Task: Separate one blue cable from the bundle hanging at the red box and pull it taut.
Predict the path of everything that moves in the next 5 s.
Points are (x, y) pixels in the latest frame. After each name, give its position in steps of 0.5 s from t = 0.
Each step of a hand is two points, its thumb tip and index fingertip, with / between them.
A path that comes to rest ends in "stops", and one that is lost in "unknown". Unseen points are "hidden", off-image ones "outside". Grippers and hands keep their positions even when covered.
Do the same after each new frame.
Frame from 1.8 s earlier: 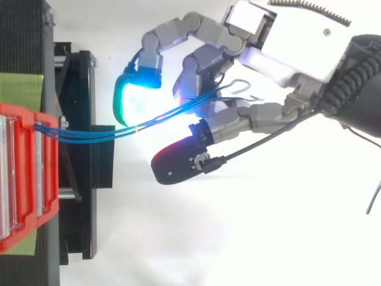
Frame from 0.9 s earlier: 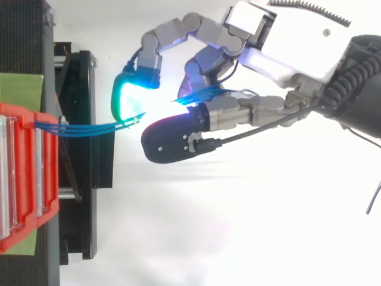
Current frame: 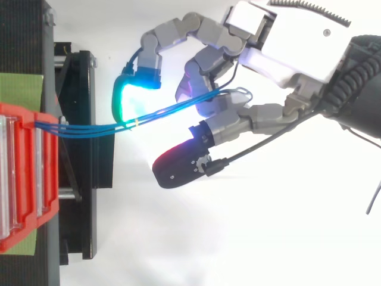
five-fingered robot hand: (147, 162)/(129, 126) (143, 136)/(128, 126) (143, 137)/(132, 127) (146, 156)/(128, 128) (146, 154)/(127, 129) (142, 134)/(130, 129) (143, 140)/(132, 129) (143, 157)/(124, 128) (146, 155)/(122, 126) (145, 128)/(126, 127) (142, 120)/(124, 124)

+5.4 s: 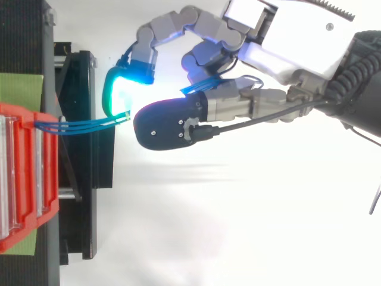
blue cable with yellow marker: (132, 114) (132, 117) (131, 120) (130, 125) (131, 129) (132, 133) (132, 137) (133, 139) (133, 140) stops
bundle of blue cables: (142, 111) (141, 114) (140, 118) (139, 123) (139, 127) (140, 131) (140, 136) (141, 137) (141, 139) stops
five-fingered robot hand: (134, 117)/(117, 117) (134, 124)/(115, 120) (133, 132)/(114, 122) (132, 137)/(114, 127) (134, 146)/(116, 130) (135, 155)/(118, 133) (137, 164)/(120, 136) (139, 165)/(121, 137) (140, 166)/(122, 138) stops

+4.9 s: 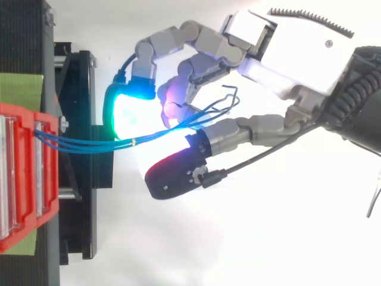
blue cable with yellow marker: (135, 141) (135, 143) (135, 141) (135, 130) (139, 138) (139, 138) (140, 138) (141, 145) stops
bundle of blue cables: (142, 140) (142, 142) (141, 139) (142, 128) (145, 136) (145, 137) (145, 138) (146, 144) stops
five-fingered robot hand: (140, 173)/(123, 139) (136, 148)/(124, 141) (136, 150)/(122, 139) (138, 148)/(120, 135) (142, 156)/(126, 139) (143, 176)/(125, 141) (141, 156)/(127, 142) (141, 161)/(130, 144) (145, 175)/(130, 146) (144, 168)/(130, 146) (141, 161)/(130, 147)

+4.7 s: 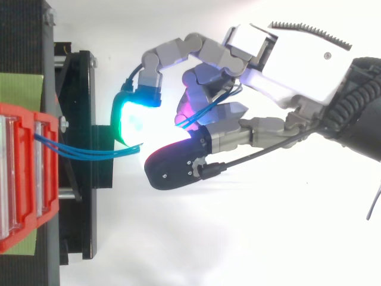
five-fingered robot hand: (142, 160)/(130, 146) (141, 161)/(130, 147) (142, 166)/(130, 148) (144, 172)/(129, 148) (146, 175)/(129, 148) (144, 173)/(128, 149) stops

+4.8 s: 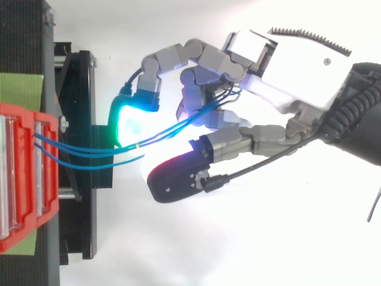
bundle of blue cables: (145, 149) (145, 150) (145, 151) (145, 151) (145, 152) (145, 152) (146, 153) (146, 157) stops
five-fingered robot hand: (142, 175)/(125, 148) (142, 172)/(125, 148) (141, 170)/(125, 149) (140, 168)/(126, 149) (140, 164)/(126, 149) (139, 160)/(126, 149) (142, 159)/(129, 150) (145, 171)/(130, 150) (145, 166)/(130, 150) (143, 155)/(130, 151) (141, 158)/(133, 151)

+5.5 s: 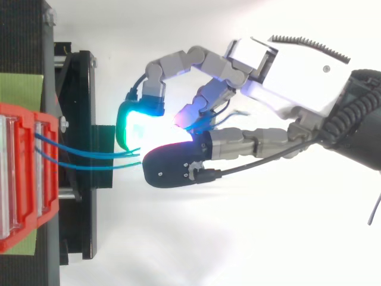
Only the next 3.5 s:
blue cable with yellow marker: (142, 148) (143, 153) (145, 156) (147, 173) (148, 179) stops
bundle of blue cables: (145, 157) (107, 177) (118, 167) (98, 165) stops
five-fingered robot hand: (141, 159)/(134, 152) (148, 160)/(139, 155) (152, 163)/(143, 158) (166, 178)/(156, 174) (167, 186)/(159, 180) stops

